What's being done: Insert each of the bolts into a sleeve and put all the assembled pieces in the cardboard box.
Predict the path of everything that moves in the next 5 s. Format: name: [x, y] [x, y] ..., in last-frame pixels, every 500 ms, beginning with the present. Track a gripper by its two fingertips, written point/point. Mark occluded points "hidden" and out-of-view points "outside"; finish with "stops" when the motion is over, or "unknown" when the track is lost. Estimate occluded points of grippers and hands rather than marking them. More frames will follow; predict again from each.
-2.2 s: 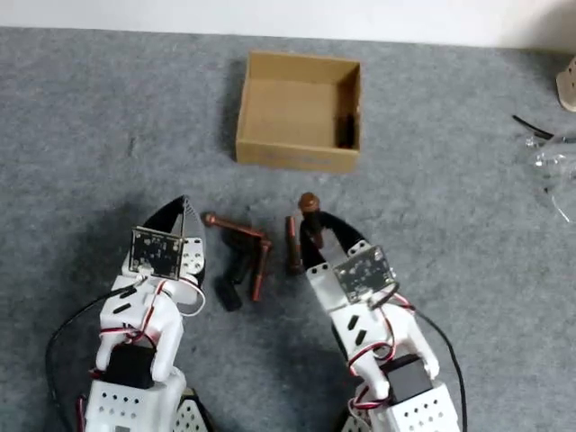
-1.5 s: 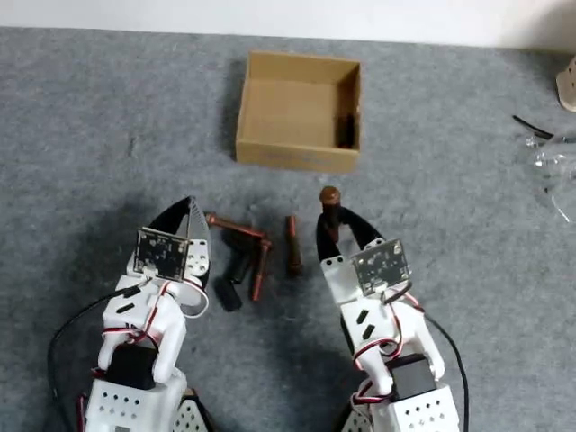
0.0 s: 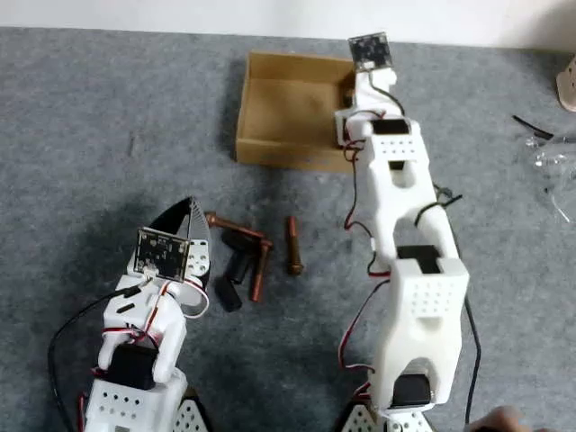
copper bolt: [349, 112] [333, 124] [317, 135] [304, 144] stops
right gripper: [345, 115]/[360, 112] [350, 105]/[370, 102] [356, 94]/[381, 91] [375, 84]/[407, 83] [453, 77]/[495, 81] [483, 74]/[530, 83] [477, 67]/[531, 77] [434, 142]/[495, 149] [399, 216]/[454, 216] [366, 248]/[414, 239] [314, 262]/[353, 242]

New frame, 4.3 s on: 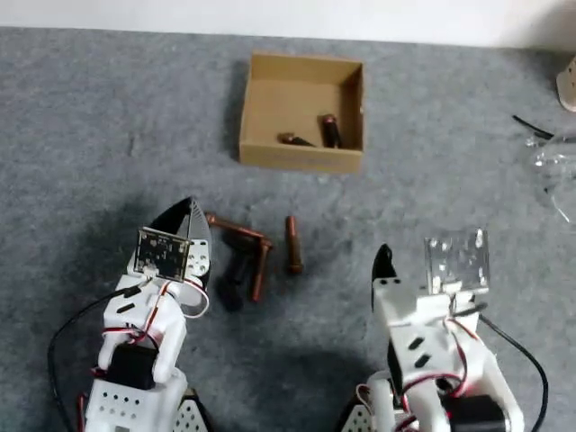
left gripper: [189, 198]/[193, 198] [189, 198]/[193, 198] [189, 198]/[193, 198] [161, 196]/[166, 196] [129, 193]/[134, 193] [115, 193]/[120, 193] [100, 196]/[105, 196] stops
right gripper: [385, 245]/[437, 241] [337, 253]/[378, 236] [279, 274]/[315, 251] [245, 284]/[277, 261] [221, 294]/[250, 272] [216, 299]/[245, 279] [215, 301]/[243, 282] [217, 300]/[244, 282] [219, 299]/[246, 283] [220, 298]/[246, 284] [218, 297]/[240, 287]

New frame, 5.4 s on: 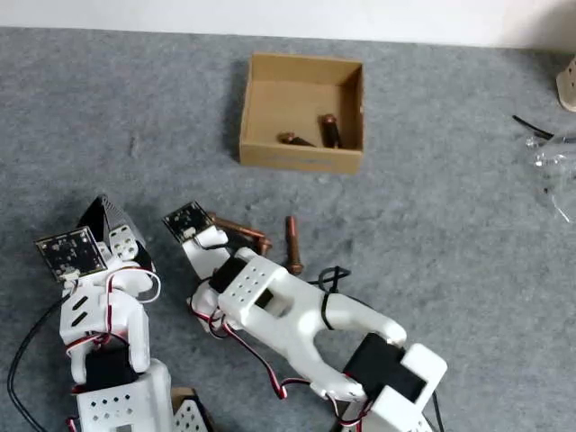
black sleeve: hidden hidden [291, 232] [311, 237] [315, 242] stops
left gripper: [100, 195]/[104, 195] [98, 192]/[104, 191] [121, 187]/[128, 187] [175, 210]/[182, 209] [194, 220]/[202, 216] [214, 224]/[224, 220] [210, 226]/[224, 216] [206, 228]/[223, 212] stops
right gripper: [220, 297]/[236, 289] [241, 267]/[258, 258] [274, 242]/[292, 235] [302, 241]/[321, 235] [305, 245]/[324, 239] stops

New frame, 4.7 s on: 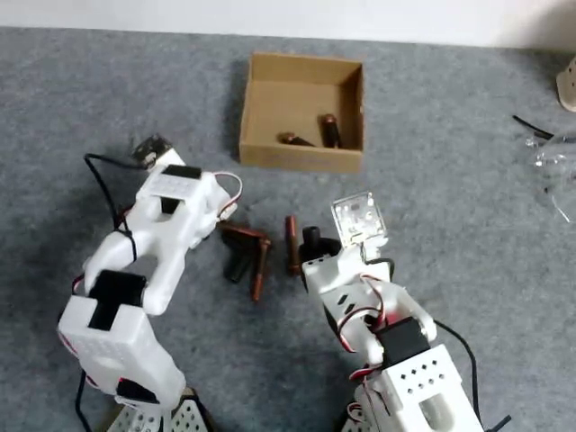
copper bolt: [233, 226] [232, 228] [231, 229] [231, 229] [231, 228] [230, 226] [231, 226] [229, 228] [227, 231] [225, 233] [218, 236]
black sleeve: [239, 241] [239, 242] [239, 242] [239, 242] [239, 243] [239, 243] [239, 243] [234, 246] [228, 250] [223, 254] [221, 255]
black sleeve: [239, 266] [239, 266] [239, 266] [238, 267] [236, 267] [236, 267] [236, 267] [232, 272] [227, 278] [222, 283] [220, 284]
left gripper: [203, 232]/[223, 211] [207, 230]/[224, 213] [209, 229]/[225, 213] [210, 228]/[224, 214] [210, 225]/[223, 214] [210, 225]/[222, 213] [215, 227]/[228, 215] [215, 228]/[227, 218] [214, 229]/[225, 220] [212, 230]/[222, 223] [207, 230]/[217, 224]

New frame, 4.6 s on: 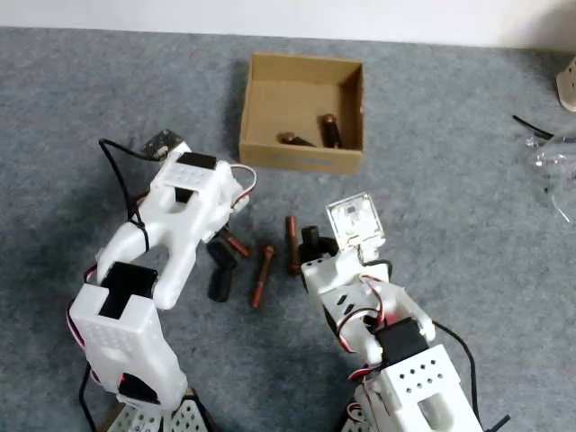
black sleeve: [311, 245] [311, 245] [311, 245] [311, 245] [311, 243] [309, 241] [299, 244] [289, 247] [283, 249] stops
copper bolt: [224, 234] [217, 237] [210, 240] [201, 236] [197, 226] [195, 214] [195, 200] [195, 186] [205, 187] [230, 211] [244, 221]
left gripper: [212, 230]/[221, 223] [206, 230]/[215, 224] [200, 230]/[209, 225] [192, 223]/[202, 219] [188, 216]/[199, 212] [185, 208]/[197, 204] [184, 195]/[196, 190] [183, 182]/[196, 177] [192, 183]/[206, 177] [217, 204]/[231, 200] [232, 213]/[246, 209]
right gripper: [302, 247]/[320, 240] [302, 247]/[320, 240] [302, 247]/[320, 240] [302, 247]/[320, 240] [301, 246]/[320, 239] [299, 244]/[317, 237] [290, 247]/[306, 238] [280, 250]/[295, 240] [273, 252]/[287, 241] stops

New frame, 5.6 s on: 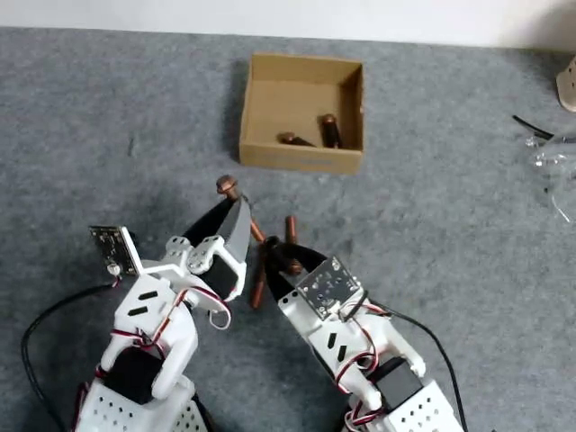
black sleeve: [280, 252] [280, 252] [280, 252] [280, 252] [280, 252] [280, 252] [287, 250] [300, 243] [317, 226] [318, 225] [322, 227]
copper bolt: [241, 209] [254, 215] [256, 217] [266, 229] [270, 236] [275, 243] [286, 249] [300, 242] [318, 225] [319, 223] [323, 225]
left gripper: [229, 200]/[243, 196] [244, 209]/[257, 205] [246, 211]/[259, 208] [255, 220]/[269, 219] [253, 223]/[282, 222] [252, 226]/[294, 225] [212, 207]/[245, 195] [192, 201]/[216, 192] [203, 207]/[208, 206] [186, 218]/[192, 218] [167, 237]/[172, 237]
right gripper: [269, 255]/[284, 244] [268, 255]/[284, 245] [268, 255]/[284, 245] [269, 255]/[284, 245] [269, 255]/[284, 245] [269, 255]/[284, 245] [276, 251]/[292, 240] [290, 242]/[307, 231] [307, 225]/[324, 216] [307, 224]/[325, 214] [311, 226]/[329, 216]

